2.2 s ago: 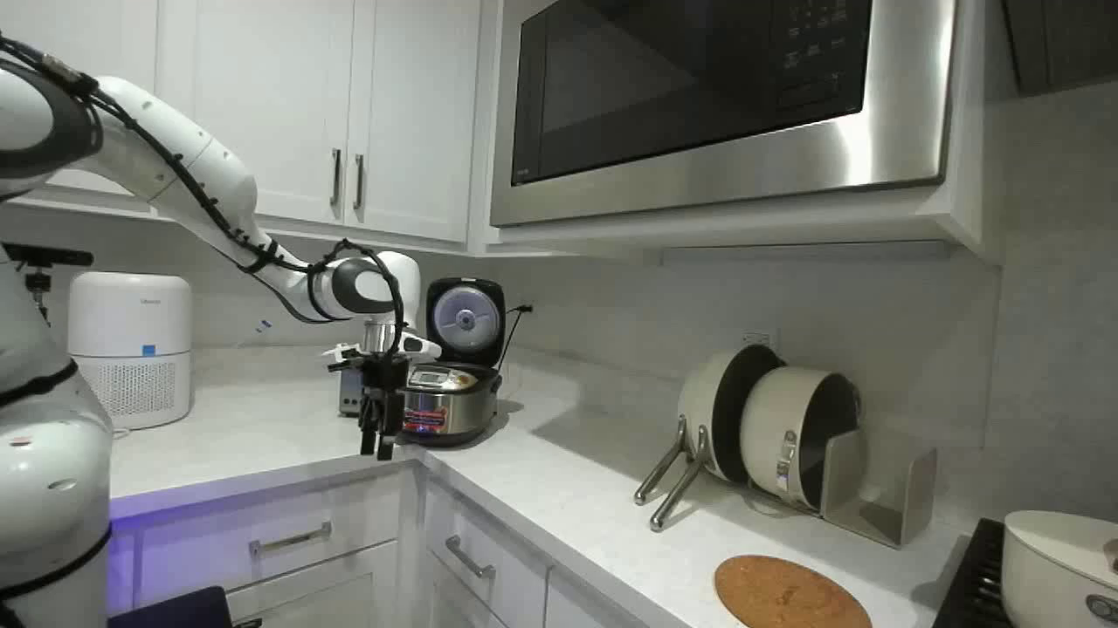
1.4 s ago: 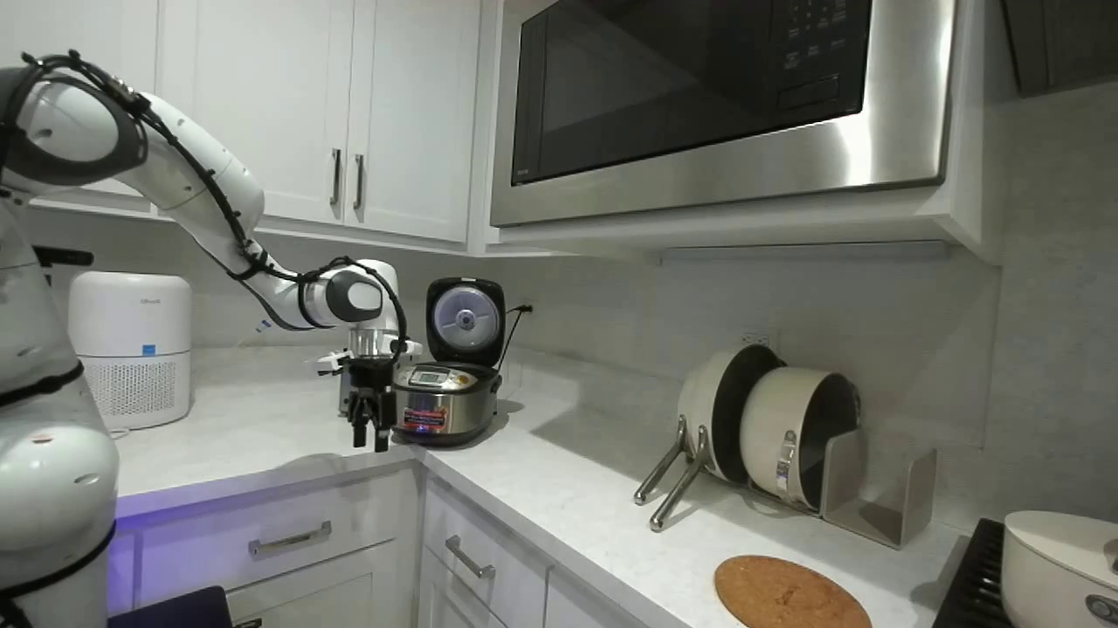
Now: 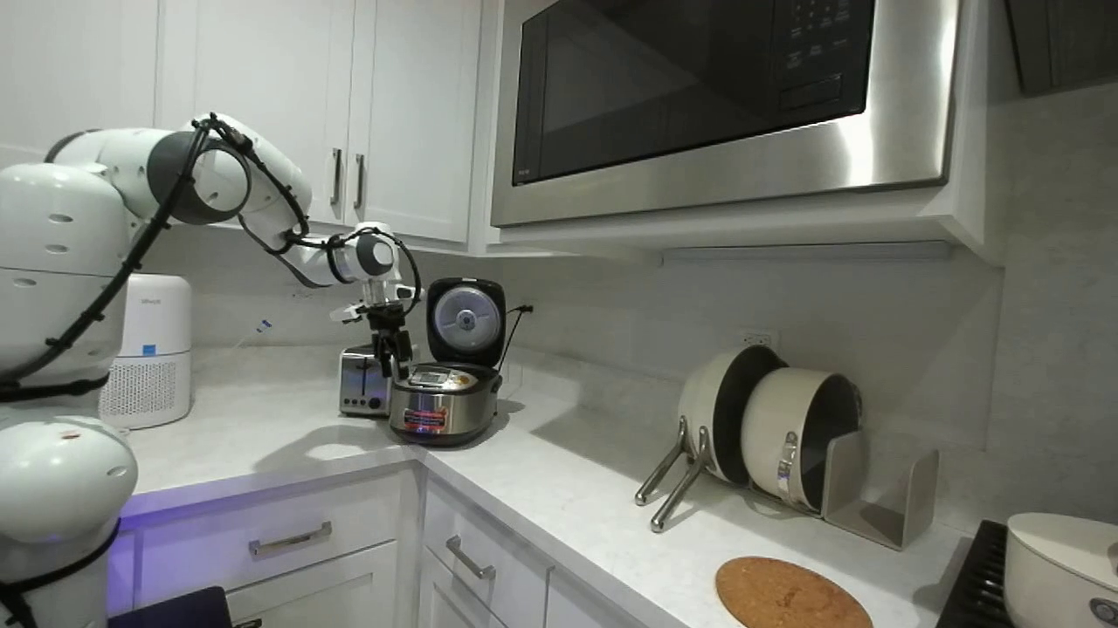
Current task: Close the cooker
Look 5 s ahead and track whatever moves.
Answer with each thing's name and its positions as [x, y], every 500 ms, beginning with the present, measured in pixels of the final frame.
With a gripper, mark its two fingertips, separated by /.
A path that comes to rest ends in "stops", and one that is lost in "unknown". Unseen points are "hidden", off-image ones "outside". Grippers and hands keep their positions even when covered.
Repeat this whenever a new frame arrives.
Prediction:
gripper: [404, 378]/[388, 376] [396, 350]/[382, 350] [399, 326]/[385, 323] [406, 308]/[390, 296] [405, 311]/[388, 297] [405, 306]/[387, 293] [409, 253]/[384, 245] [421, 224]/[392, 222] [428, 233]/[399, 232] [444, 239]/[416, 241] [447, 251]/[424, 253]

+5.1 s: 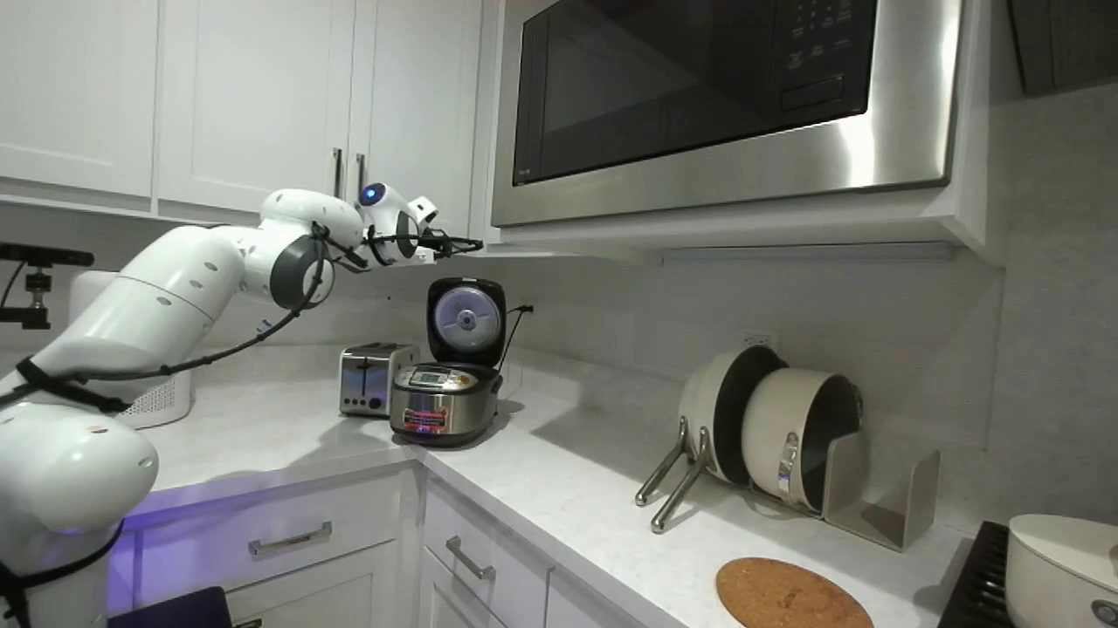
gripper: [448, 254]/[429, 255] [454, 254]/[451, 254] [461, 254]/[461, 254] [461, 261]/[460, 261] [458, 264]/[458, 264] [457, 269]/[456, 269] [455, 277]/[455, 277] [455, 276]/[455, 276] [456, 258]/[455, 258] [454, 267]/[454, 267] [457, 276]/[457, 276]

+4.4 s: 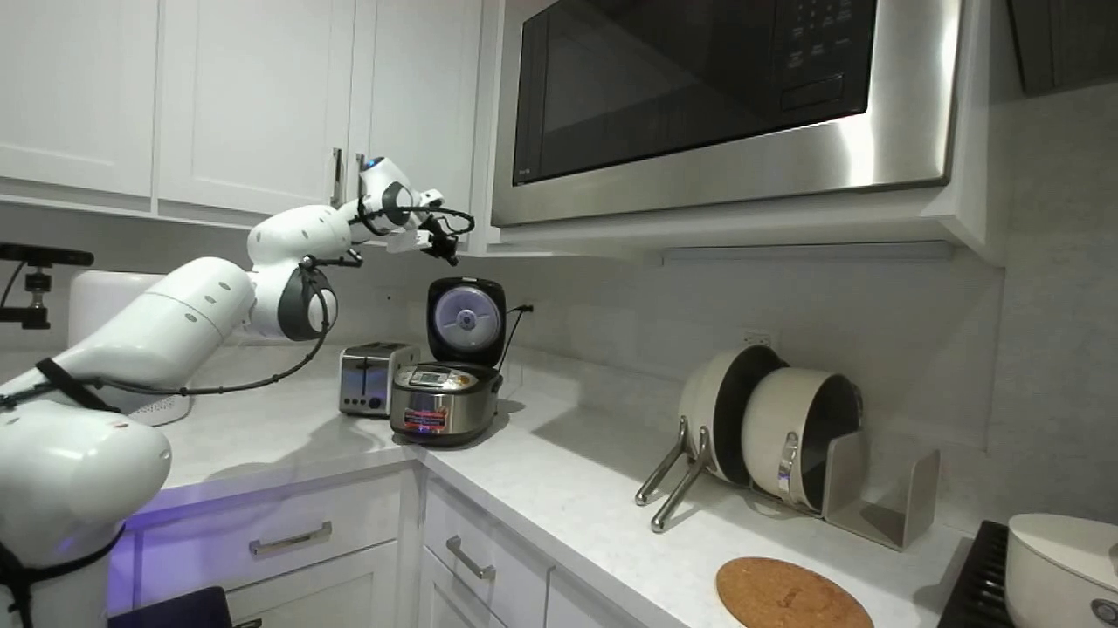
rice cooker lid: [466, 321] [466, 321] [466, 321] [466, 321] [464, 322] [462, 323] [461, 324] [460, 327] [458, 332] [455, 338] [452, 344]
gripper: [454, 263]/[454, 263] [456, 275]/[456, 275] [464, 277]/[464, 277] [464, 278]/[464, 278] [462, 280]/[462, 280] [460, 281]/[460, 282] [458, 284]/[458, 284] [456, 289]/[456, 289] [454, 296]/[454, 296] [455, 307]/[455, 307] [455, 321]/[455, 321]

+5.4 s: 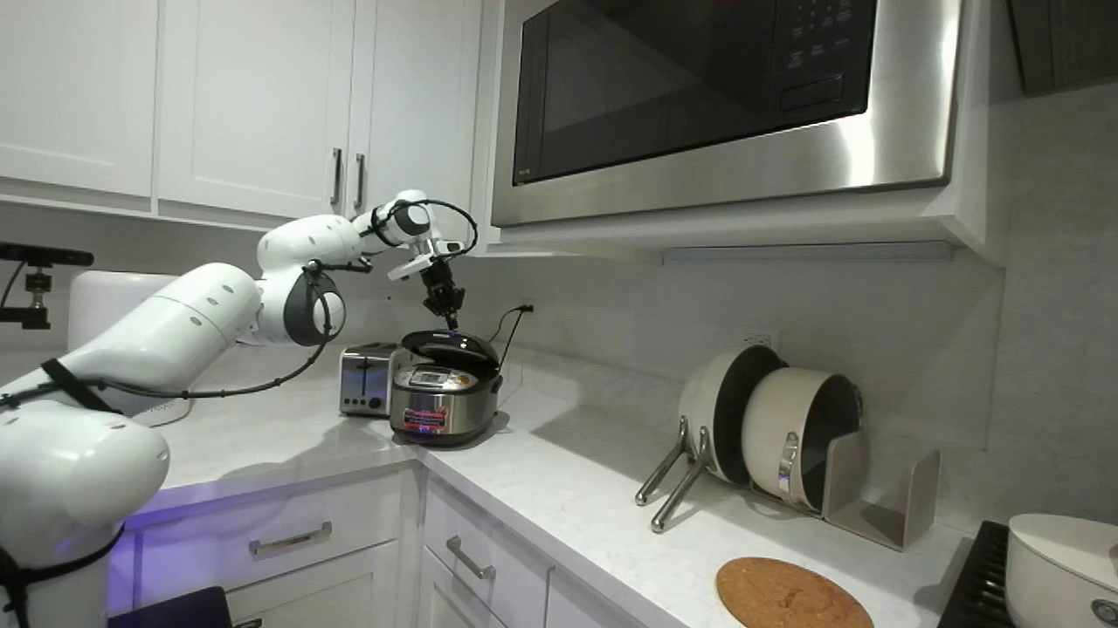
gripper: [454, 328]/[453, 328] [451, 341]/[450, 341] [448, 352]/[447, 352] [447, 352]/[447, 352] [447, 353]/[446, 353] [446, 354]/[446, 354] [446, 352]/[446, 352] [449, 350]/[449, 350] [451, 333]/[451, 333] [440, 278]/[440, 278] [429, 266]/[429, 266]

